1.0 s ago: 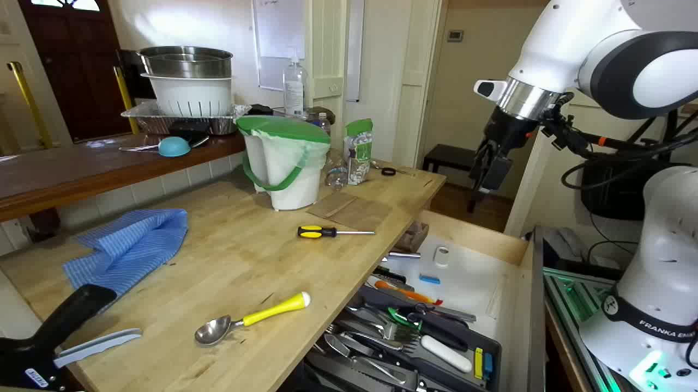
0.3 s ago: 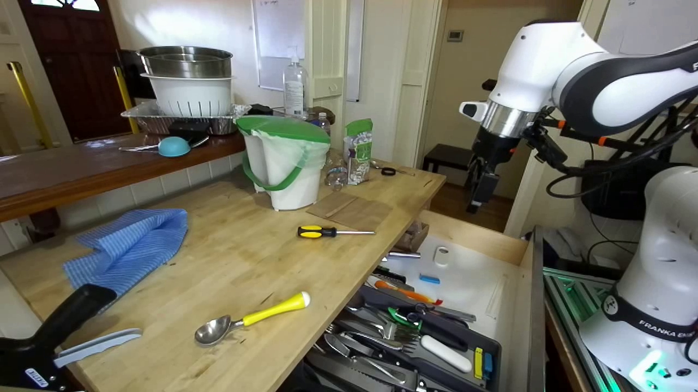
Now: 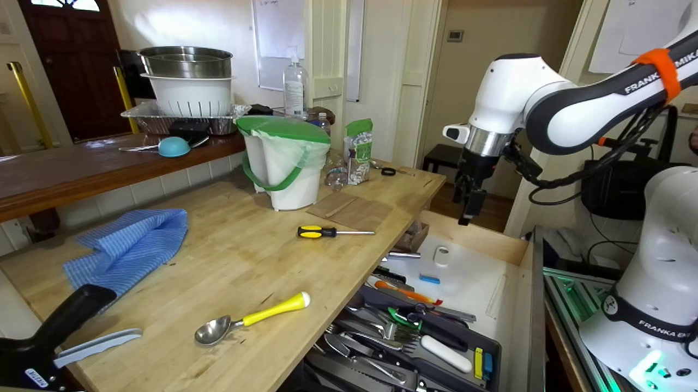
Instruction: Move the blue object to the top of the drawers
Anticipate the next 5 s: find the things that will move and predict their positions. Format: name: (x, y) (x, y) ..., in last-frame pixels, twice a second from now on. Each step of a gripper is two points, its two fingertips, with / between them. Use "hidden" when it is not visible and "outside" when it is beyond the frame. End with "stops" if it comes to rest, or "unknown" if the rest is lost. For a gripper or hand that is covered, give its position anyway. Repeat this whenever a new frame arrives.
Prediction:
gripper: (454, 204)/(461, 225) (453, 216)/(454, 237) (448, 217)/(450, 239) (448, 233)/(447, 255) (454, 255)/(456, 277) (434, 252)/(439, 274) (441, 264)/(445, 286) (438, 272)/(440, 292) (429, 269)/(430, 289) (428, 274)/(428, 288) (426, 278)/(426, 281)

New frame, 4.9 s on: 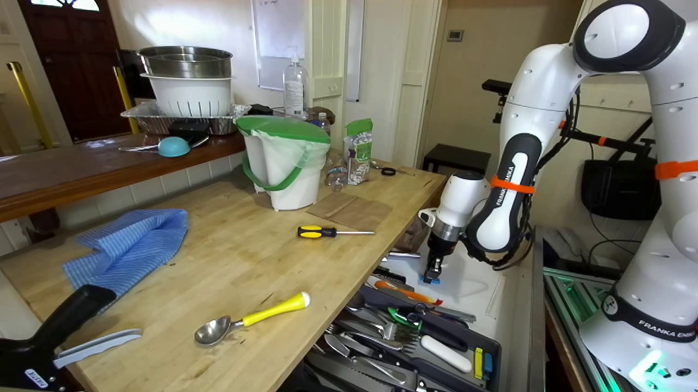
small blue clip: (430, 280) (428, 269) (416, 262) (408, 261) (406, 233) (405, 190) (408, 154) (409, 161) (409, 174) (407, 187) (403, 196)
gripper: (426, 278)/(426, 282) (432, 275)/(432, 279) (408, 254)/(408, 257) (405, 266)/(408, 271) (396, 248)/(400, 252) (399, 205)/(402, 208) (405, 150)/(407, 154) (405, 162)/(407, 165) (406, 173)/(406, 176) (406, 188)/(406, 191) (399, 195)/(398, 198)

